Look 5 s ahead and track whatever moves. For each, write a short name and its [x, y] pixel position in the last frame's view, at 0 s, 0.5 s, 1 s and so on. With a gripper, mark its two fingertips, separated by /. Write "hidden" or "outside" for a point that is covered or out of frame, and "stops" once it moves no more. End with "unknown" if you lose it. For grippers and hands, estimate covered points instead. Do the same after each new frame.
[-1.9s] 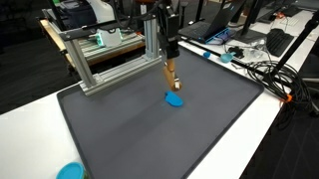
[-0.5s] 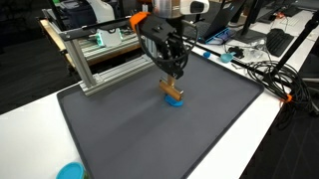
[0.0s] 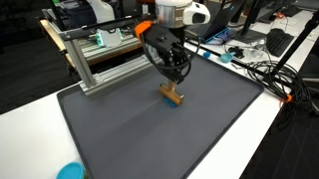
wooden hand roller: [171, 91] [172, 92] [172, 92] [172, 92] [173, 92] [174, 92] [176, 91] [179, 88] stops
gripper: [176, 75]/[167, 70] [176, 77]/[168, 72] [177, 77]/[169, 72] [177, 77]/[169, 72] [178, 77]/[170, 72] [179, 77]/[170, 72] [180, 75]/[171, 71] [183, 72]/[174, 69] [181, 64]/[171, 60] [187, 49]/[177, 46] [182, 68]/[175, 63]

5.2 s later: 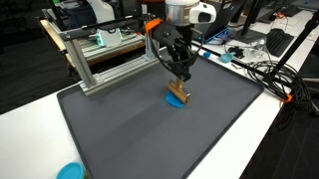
wooden hand roller: [178, 88] [175, 90] [173, 91] [174, 92] [178, 89] [177, 89] [172, 91] [171, 91] [151, 94] [164, 61] [174, 31]
gripper: [183, 73]/[176, 67] [180, 75]/[173, 69] [177, 76]/[170, 70] [179, 77]/[171, 71] [180, 77]/[171, 71] [189, 73]/[181, 68] [178, 75]/[170, 69] [175, 77]/[167, 71] [154, 81]/[149, 73] [176, 38]/[171, 33] outside

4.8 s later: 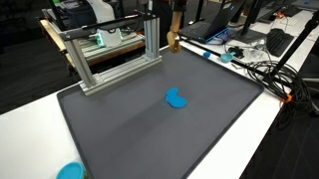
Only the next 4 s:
wooden hand roller: [174, 35] [174, 26] [165, 28] [152, 25] [150, 27] [145, 30] [140, 34] [138, 35] [138, 37]
gripper: [178, 2]/outside outside outside outside outside [140, 5]/[149, 4] [134, 10]/[143, 9] [132, 9]/[141, 8] [126, 1]/outside

